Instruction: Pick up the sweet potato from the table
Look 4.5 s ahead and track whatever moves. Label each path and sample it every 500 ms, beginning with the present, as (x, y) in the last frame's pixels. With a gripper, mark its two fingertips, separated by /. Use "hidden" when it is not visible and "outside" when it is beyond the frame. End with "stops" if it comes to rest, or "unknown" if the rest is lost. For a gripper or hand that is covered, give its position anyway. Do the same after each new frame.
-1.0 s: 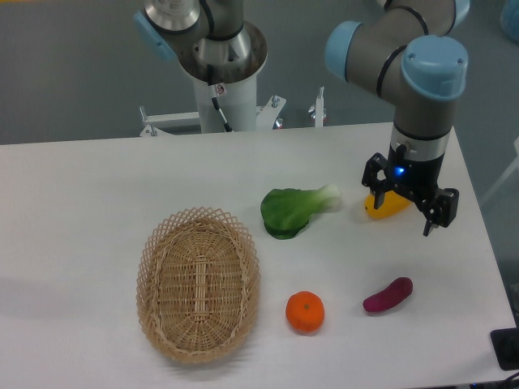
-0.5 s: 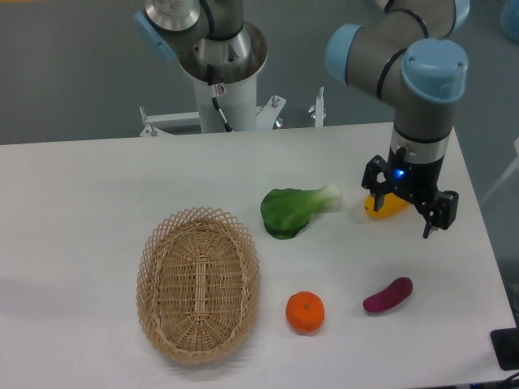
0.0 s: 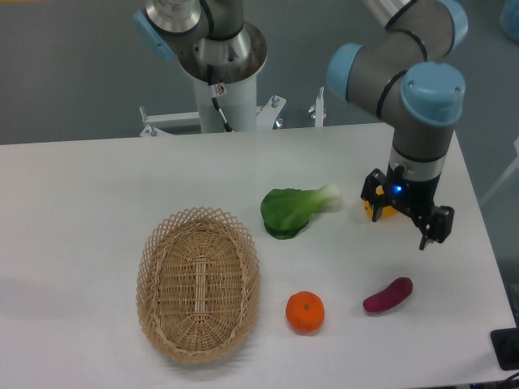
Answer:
purple sweet potato: (388, 296) (388, 296) (388, 296) (388, 296) (389, 297) (388, 296) (372, 285) (353, 271) (346, 268) (345, 266)
gripper: (422, 242)/(378, 217) (429, 272)/(391, 243) (431, 298)/(394, 268) (426, 306)/(391, 276) (417, 302)/(394, 283) (411, 296)/(402, 289) (414, 287)/(404, 281) (373, 264)/(361, 259) (365, 262)/(353, 256) (365, 262)/(352, 257)

